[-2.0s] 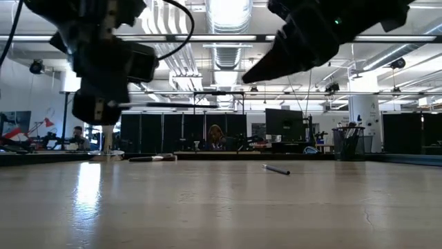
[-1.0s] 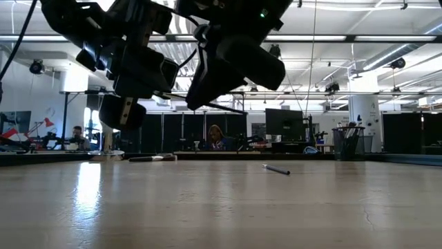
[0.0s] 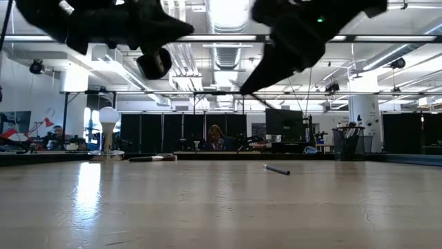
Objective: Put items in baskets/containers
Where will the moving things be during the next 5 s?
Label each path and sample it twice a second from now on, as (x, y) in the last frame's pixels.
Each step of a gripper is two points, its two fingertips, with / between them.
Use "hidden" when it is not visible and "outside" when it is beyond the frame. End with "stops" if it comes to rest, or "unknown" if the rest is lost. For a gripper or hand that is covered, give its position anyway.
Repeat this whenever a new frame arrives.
thin black makeup brush: (257, 98) (285, 92) (309, 107) (334, 122) (342, 131) (346, 141) stops
robot's left gripper: (192, 32)/(192, 32) (183, 52)/(183, 52) (178, 68)/(178, 68) (177, 71)/(177, 71) (174, 80)/(174, 80) (174, 81)/(174, 81) (178, 82)/(178, 82) (213, 98)/(213, 98) (228, 92)/(228, 92) (226, 95)/(226, 95) (217, 121)/(218, 117)
robot's right gripper: (241, 95)/(241, 94) (273, 81)/(273, 81) (318, 91)/(319, 90) (332, 111)/(332, 111) (332, 117)/(337, 116) (336, 115)/(338, 115) (332, 99)/(332, 99) (412, 112)/(412, 112) outside outside outside

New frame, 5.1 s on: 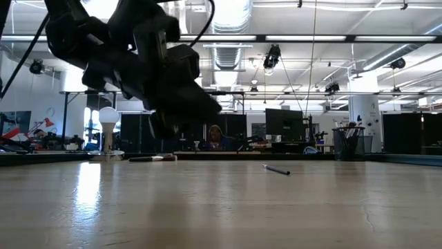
dark pointed makeup brush: hidden (316, 93) (247, 72) (241, 73) (230, 76) (221, 74) (218, 47) (220, 33) (228, 32) (248, 30) (322, 59)
robot's left gripper: (217, 120)/(217, 113) (202, 108)/(203, 87) (211, 86)/(213, 64) (218, 78)/(221, 56) (213, 78)/(213, 75) (214, 94)/(214, 93) (223, 57)/(223, 56) (230, 45)/(230, 45) (230, 51)/(230, 50) (226, 63)/(227, 58) (219, 72)/(219, 66)
robot's right gripper: outside (335, 94)/(334, 94) (282, 82)/(282, 82) (265, 73)/(265, 73) (257, 65)/(257, 64) (276, 41)/(275, 40) (252, 19)/(254, 30) outside/(227, 16) (211, 3)/(212, 6) (238, 13)/(238, 13) (311, 41)/(311, 41)

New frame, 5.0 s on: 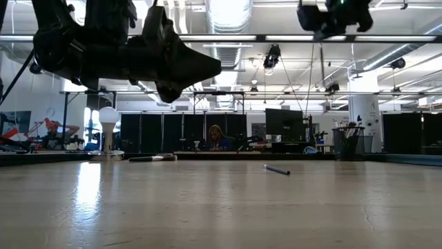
dark pointed makeup brush: (322, 59) (338, 100) (339, 120) (342, 137) stops
slim gray silver-tipped brush: (276, 169) (276, 169) (276, 169) (276, 169) (276, 169) (276, 169) (276, 169) (276, 169) (277, 148) (279, 127) (289, 109)
robot's left gripper: (219, 72)/(219, 66) (219, 72)/(219, 67) (219, 73)/(219, 68) (219, 73)/(219, 68) (215, 78)/(215, 74) (193, 76)/(193, 76) (163, 92)/(163, 92) (157, 86)/(157, 86) stops
robot's right gripper: (311, 41)/(311, 41) (331, 82)/(331, 82) (333, 111)/(333, 111) (331, 109)/(336, 109) (321, 96)/(323, 96) (294, 101)/(295, 101) (259, 144)/(264, 146) (255, 160)/(265, 159) (263, 165)/(268, 165) (268, 162)/(268, 162) (271, 99)/(271, 99)

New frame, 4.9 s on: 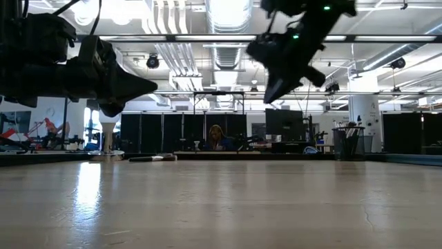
slim gray silver-tipped brush: (280, 110) (323, 104) (342, 101) (340, 104) (338, 117) (341, 133) (344, 140) stops
large powder brush: (153, 158) (153, 158) (153, 158) (153, 158) (153, 158) (153, 158) (153, 158) (153, 158) (153, 158) (154, 158) (158, 150)
robot's left gripper: (157, 87)/(157, 87) (157, 88)/(157, 88) (163, 82)/(163, 82) (164, 84)/(164, 84) (163, 87)/(163, 87) (165, 88)/(165, 88) (179, 110)/(179, 110) (166, 128)/(168, 128) (162, 145)/(169, 146) (159, 157)/(165, 158) (165, 157)/(166, 157)
robot's right gripper: (265, 105)/(265, 105) (305, 82)/(305, 82) (338, 76)/(338, 76) (336, 81)/(336, 81) (331, 104)/(331, 104) (333, 109)/(337, 109) (318, 97)/(318, 97) (310, 88)/(310, 88) (309, 91)/(309, 91) stops

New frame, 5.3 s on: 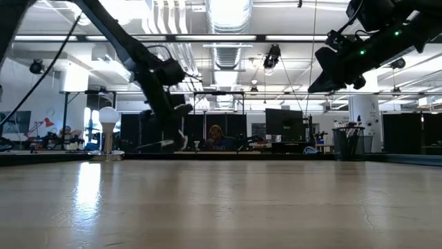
large powder brush: (161, 145) (193, 99) (225, 47) (233, 33) (233, 30) (271, 52) (308, 73) (332, 97) (339, 118) (341, 131) (341, 136)
robot's left gripper: (174, 138)/(175, 138) (203, 79)/(203, 79) (227, 27)/(227, 27) (236, 10)/(236, 10) (236, 8)/(236, 8) (234, 8)/(234, 7) (216, 31)/(216, 24) (205, 46)/(205, 39) (203, 50)/(203, 44) (198, 49)/(198, 43) (197, 53)/(197, 48)
robot's right gripper: (308, 91)/(309, 92) (296, 67)/(296, 67) (267, 41)/(267, 48) (238, 23)/(241, 37) (226, 17)/(230, 31) (225, 21)/(225, 24) (280, 50)/(282, 51) (326, 90)/(328, 90) (329, 108)/(331, 107) (328, 118)/(333, 117) (328, 117)/(338, 115)

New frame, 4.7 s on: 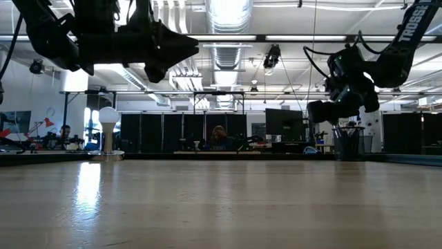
robot's left gripper: (198, 50)/(198, 43) (194, 65)/(195, 61) (179, 67)/(179, 67) (150, 72)/(150, 72) (137, 75)/(137, 75) (126, 79)/(126, 79) (119, 81)/(119, 81) stops
robot's right gripper: (328, 118)/(336, 117) (322, 111)/(329, 109) (285, 81)/(285, 81) (306, 70)/(306, 71) (329, 66)/(329, 66) (337, 72)/(337, 72) (338, 71)/(338, 71) (336, 76)/(336, 76) stops

